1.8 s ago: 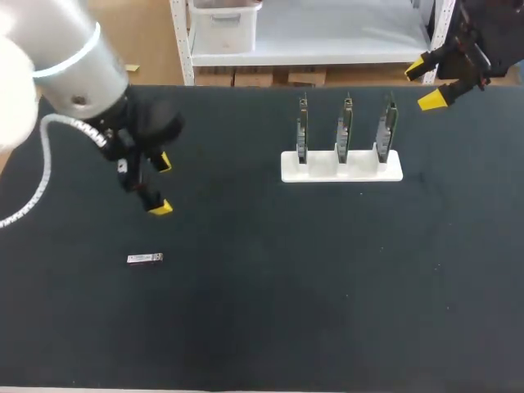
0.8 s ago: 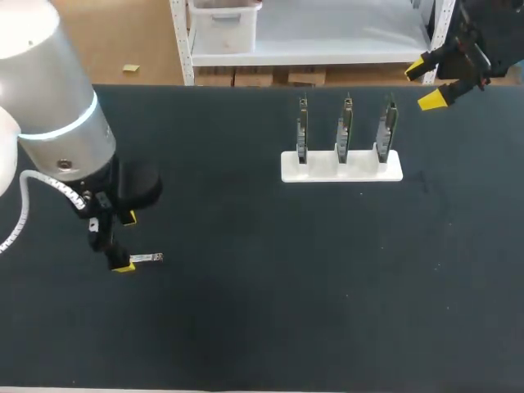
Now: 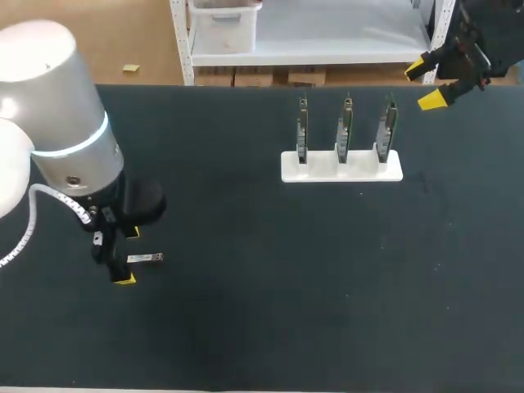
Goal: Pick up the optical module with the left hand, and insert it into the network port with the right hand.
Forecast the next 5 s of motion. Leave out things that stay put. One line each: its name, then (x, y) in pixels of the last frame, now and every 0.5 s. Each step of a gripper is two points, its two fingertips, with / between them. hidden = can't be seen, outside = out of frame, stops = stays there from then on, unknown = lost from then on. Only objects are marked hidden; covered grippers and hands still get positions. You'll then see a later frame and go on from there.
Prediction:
small silver optical module: (145, 258) (145, 258) (145, 258) (147, 263) (164, 232) (190, 175) (218, 116) (253, 72) (296, 47) (337, 36) (370, 35)
robot's left gripper: (132, 238)/(128, 280) (138, 244)/(135, 287) (136, 251)/(134, 289) (133, 269)/(132, 277) (141, 259)/(141, 265) (174, 196)/(175, 202) (209, 124)/(210, 129) (248, 82)/(250, 87) (295, 57)/(296, 63) (337, 49)/(338, 54) (369, 50)/(370, 55)

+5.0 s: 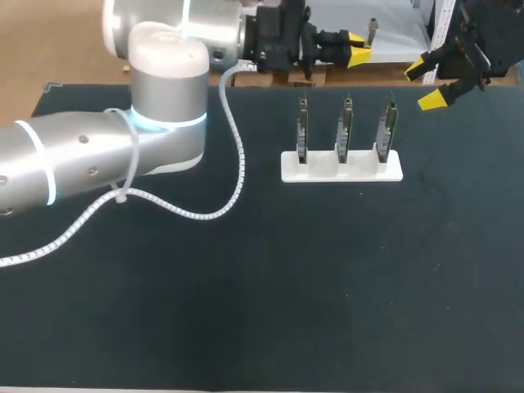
small silver optical module: (370, 35) (391, 43) (407, 51) (418, 60) (413, 61) (405, 67) (400, 67) (400, 70) stops
robot's left gripper: (369, 50)/(370, 55) (390, 57)/(391, 62) (409, 67)/(410, 72) (418, 75)/(419, 79) (411, 74)/(412, 79) (402, 79)/(404, 84) (398, 81)/(399, 85) (397, 84)/(398, 88) stops

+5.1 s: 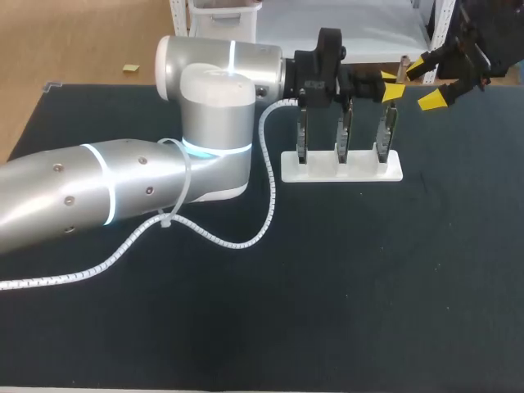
robot's left gripper: (400, 86)/(401, 90) (400, 87)/(402, 91) (401, 88)/(402, 92) (401, 88)/(402, 92) (401, 88)/(402, 92) (401, 88)/(402, 92) (401, 88)/(402, 92) (401, 88)/(402, 92) (401, 88)/(402, 92) (400, 87)/(402, 92) (397, 79)/(405, 105)
robot's right gripper: (420, 105)/(408, 79) (420, 105)/(408, 79) (420, 101)/(409, 74) (420, 85)/(410, 57) (417, 82)/(406, 53) (412, 82)/(400, 54) (408, 81)/(397, 54) (406, 81)/(395, 54) (402, 70)/(398, 61) stops

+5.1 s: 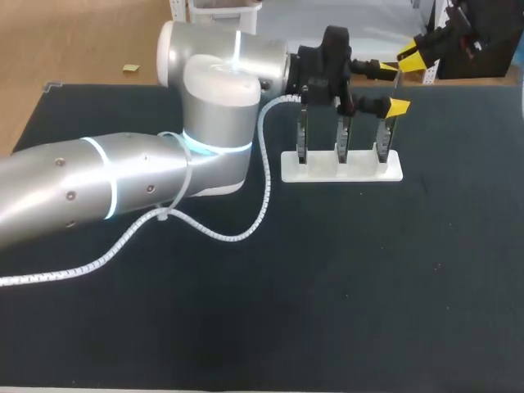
robot's left gripper: (396, 77)/(405, 107) (385, 82)/(395, 112) (381, 87)/(388, 116) (375, 92)/(382, 121) (379, 98)/(385, 128) stops
robot's right gripper: (400, 67)/(398, 63) (401, 66)/(400, 61) (402, 67)/(401, 62) (402, 66)/(401, 62) (402, 66)/(400, 62) (401, 66)/(400, 62) (402, 67)/(400, 62) (402, 67)/(401, 62) (400, 71)/(399, 66) (399, 73)/(398, 69) (398, 78)/(396, 73)

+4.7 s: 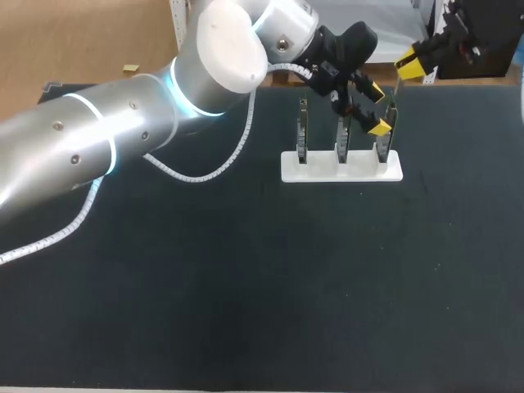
small silver optical module: (400, 79) (398, 84) (397, 88) (396, 89) (395, 90) (395, 90) (395, 90) (394, 90) stops
robot's right gripper: (399, 75)/(397, 70) (398, 82)/(396, 77) (396, 85)/(394, 81) (396, 87)/(394, 82) (396, 88)/(394, 83) (395, 88)/(393, 83) (395, 86)/(393, 82) (395, 87)/(393, 82) (393, 86)/(392, 81) (395, 87)/(393, 82) (394, 90)/(393, 86)

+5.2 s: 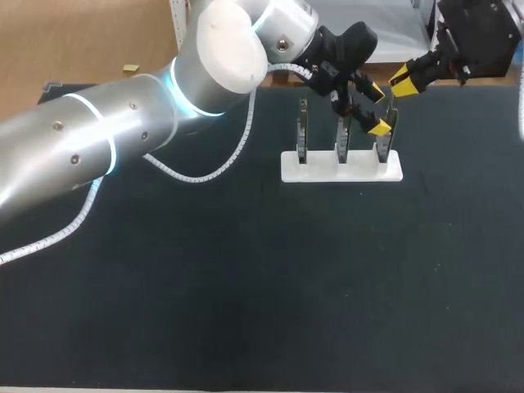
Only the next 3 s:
small silver optical module: (394, 95) (394, 96) (394, 96) (394, 96) (394, 97) (392, 104) (390, 110)
robot's right gripper: (394, 92)/(393, 87) (397, 91)/(393, 73) (401, 80)/(393, 54) (396, 76)/(394, 71) (396, 81)/(395, 81) (393, 93)/(393, 93) (391, 98)/(391, 98)

